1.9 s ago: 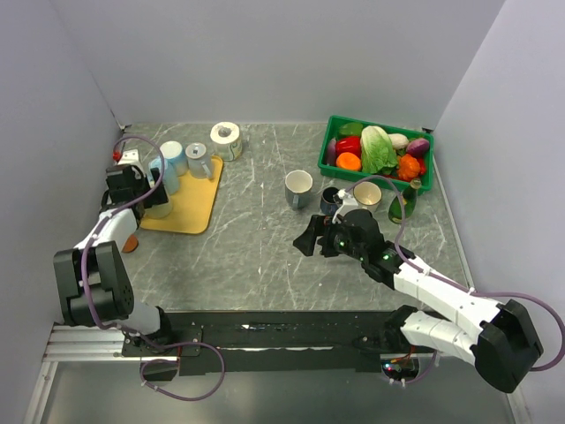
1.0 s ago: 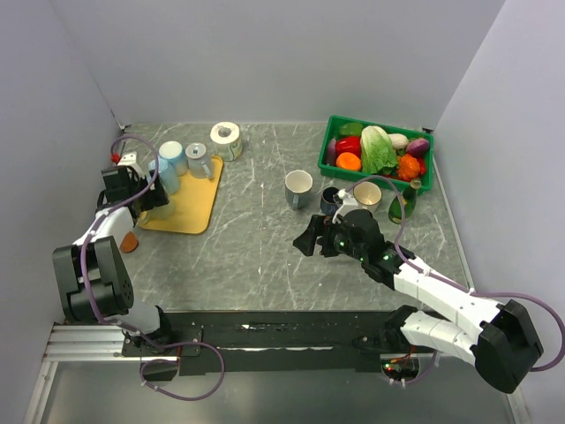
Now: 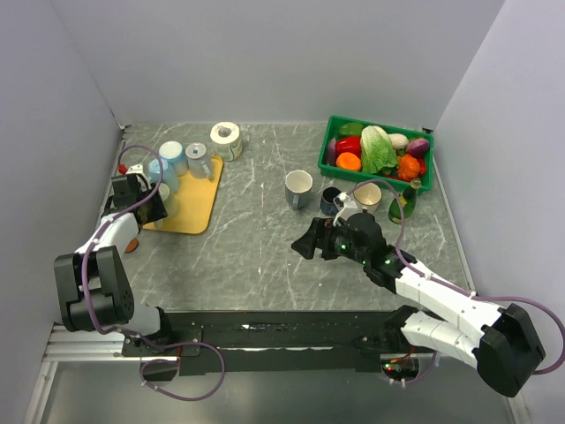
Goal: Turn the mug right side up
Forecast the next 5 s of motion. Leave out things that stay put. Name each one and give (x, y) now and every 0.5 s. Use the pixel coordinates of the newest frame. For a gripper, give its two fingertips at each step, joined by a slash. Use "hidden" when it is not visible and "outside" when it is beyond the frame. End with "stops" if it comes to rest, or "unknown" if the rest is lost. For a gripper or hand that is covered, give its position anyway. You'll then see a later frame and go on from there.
pale green mug: (164, 201) (166, 200) (165, 200) (174, 202) (185, 183) (199, 166) (209, 160) (209, 159) (208, 157) (207, 154) (222, 167)
robot's left gripper: (152, 214)/(165, 211) (157, 213)/(163, 211) (157, 214)/(163, 213) (164, 212)/(168, 211) (178, 192)/(181, 190) (205, 179)/(206, 178) (203, 179)/(203, 179) (198, 183)/(197, 184) (201, 183)/(201, 184) (206, 181)/(206, 182) (211, 190)/(220, 193)
robot's right gripper: (293, 244)/(314, 243) (294, 245)/(316, 243) (295, 244)/(316, 243) (296, 242)/(316, 240) (296, 244)/(316, 242) (280, 243)/(290, 241) (241, 222)/(241, 211) (208, 196)/(214, 185) (206, 189)/(213, 182) (211, 182)/(212, 181) (229, 189)/(232, 188)

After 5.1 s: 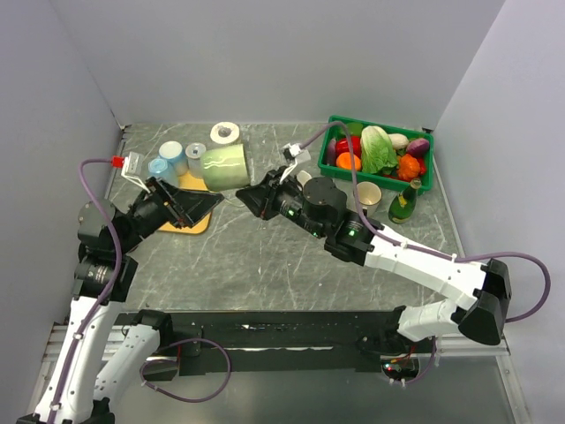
pale green mug: (225, 169) (253, 170) (259, 181) (263, 185) (264, 187) (264, 190) hidden (264, 191) stops
robot's left gripper: (208, 192)/(221, 194) (173, 193)/(198, 184) (161, 191)/(189, 180) (166, 194)/(193, 184) (169, 196)/(196, 187) (171, 197)/(197, 186) (175, 191)/(203, 182) (168, 169)/(199, 165) (148, 168)/(175, 161) (141, 183)/(168, 176) (139, 176)/(167, 174)
robot's right gripper: (238, 191)/(242, 189) (268, 184)/(272, 181) (265, 197)/(268, 194) (274, 196)/(277, 193) (272, 201)/(275, 198) (265, 206)/(281, 193) (260, 198)/(286, 185) (275, 223)/(303, 211) (282, 235)/(310, 224) (278, 238)/(305, 227) (274, 244)/(301, 234)

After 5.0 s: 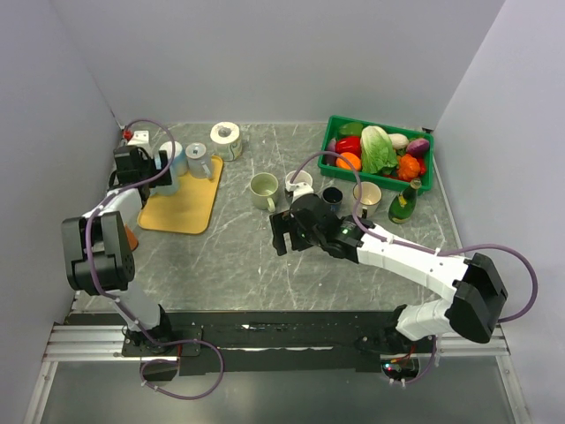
light blue mug with lettering: (164, 176) (165, 177) (168, 177) (171, 177) (172, 177) (188, 167) (216, 146) (251, 152) (279, 163) (291, 166) (295, 169)
robot's left gripper: (138, 176)/(166, 174) (150, 182)/(170, 182) (154, 183)/(169, 183) (159, 186)/(170, 186) (164, 187)/(165, 187) (177, 188)/(179, 187) (209, 160)/(210, 159) (245, 169)/(245, 168) (274, 183)/(275, 182) (285, 185)/(285, 185) (289, 189)/(289, 189)
robot's right gripper: (275, 243)/(302, 234) (269, 250)/(295, 241) (267, 254)/(292, 244) (265, 256)/(291, 246) (265, 258)/(290, 248) (264, 257)/(290, 247) (260, 254)/(283, 244) (268, 232)/(285, 217) (276, 207)/(294, 198) (290, 195)/(303, 190) (290, 193)/(296, 192)

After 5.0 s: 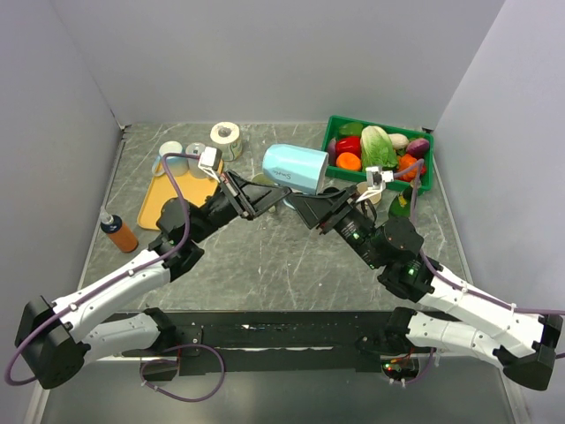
light blue mug with lettering: (295, 169) (293, 178) (323, 191) (359, 207) (364, 224) (362, 235) stops
robot's left gripper: (289, 189)/(289, 189) (288, 199)/(288, 199) (277, 215)/(284, 218) (261, 223)/(276, 223) (261, 225)/(278, 225) (261, 225)/(278, 225) (257, 226)/(275, 225) (249, 224)/(270, 221) (215, 185)/(242, 172) (197, 162)/(219, 149) (200, 174)/(217, 166)
robot's right gripper: (290, 193)/(296, 192) (292, 200)/(295, 200) (320, 211)/(324, 211) (355, 225)/(360, 226) (361, 240)/(366, 241) (358, 249)/(363, 251) (354, 247)/(370, 252) (348, 240)/(375, 250) (348, 225)/(377, 235) (350, 224)/(378, 233) (354, 227)/(381, 237)

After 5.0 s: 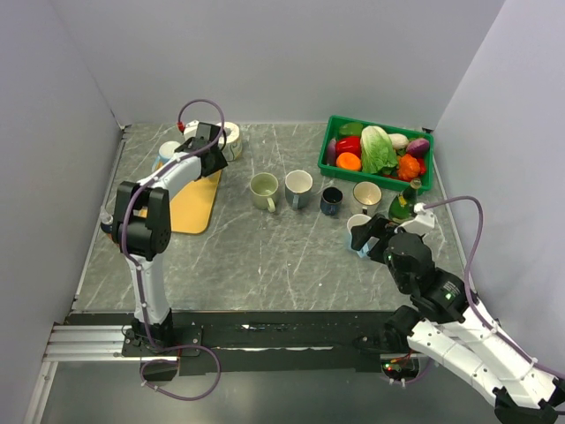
pale grey footed mug: (199, 161) (199, 161) (199, 161) (200, 163) (205, 177) (216, 183) (245, 184) (273, 194) (285, 202) (288, 199) (290, 196)
robot's left gripper: (200, 174)/(217, 166) (197, 171)/(208, 166) (199, 170)/(206, 167) (202, 170)/(203, 170) (205, 190)/(206, 190) (219, 196)/(219, 196) (243, 199)/(243, 199) (271, 214)/(271, 214) (280, 220)/(280, 220) (286, 216)/(286, 216) (288, 219)/(292, 222)
robot's right gripper: (354, 227)/(382, 237) (357, 228)/(384, 238) (358, 230)/(385, 240) (358, 230)/(385, 240) (354, 232)/(380, 240) (328, 234)/(352, 238) (295, 237)/(312, 235) (276, 243)/(286, 234) (283, 225)/(290, 220) (292, 219)/(293, 218) (297, 219)/(299, 218)

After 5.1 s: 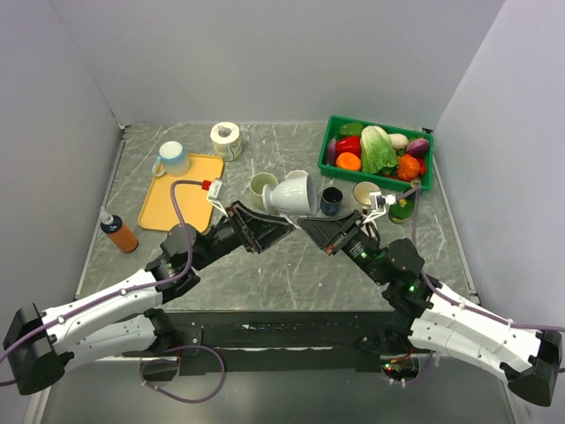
pale grey footed mug: (290, 196) (308, 209) (327, 218) (328, 226) (324, 233) (321, 233) stops
robot's left gripper: (288, 220)/(293, 224) (274, 223)/(291, 224) (242, 213)/(265, 210) (222, 215)/(248, 211) (221, 216)/(247, 211) (220, 217)/(247, 212) (223, 216)/(251, 213) (225, 195)/(255, 192) (192, 137)/(225, 134) (151, 154)/(179, 151) (154, 160)/(178, 155)
robot's right gripper: (299, 218)/(301, 218) (312, 231)/(316, 232) (335, 231)/(340, 232) (329, 238)/(334, 238) (325, 244)/(330, 245) (320, 241)/(325, 242) (313, 245)/(333, 246) (306, 240)/(336, 242) (309, 235)/(338, 237) (312, 242)/(341, 243) (308, 246)/(338, 246)

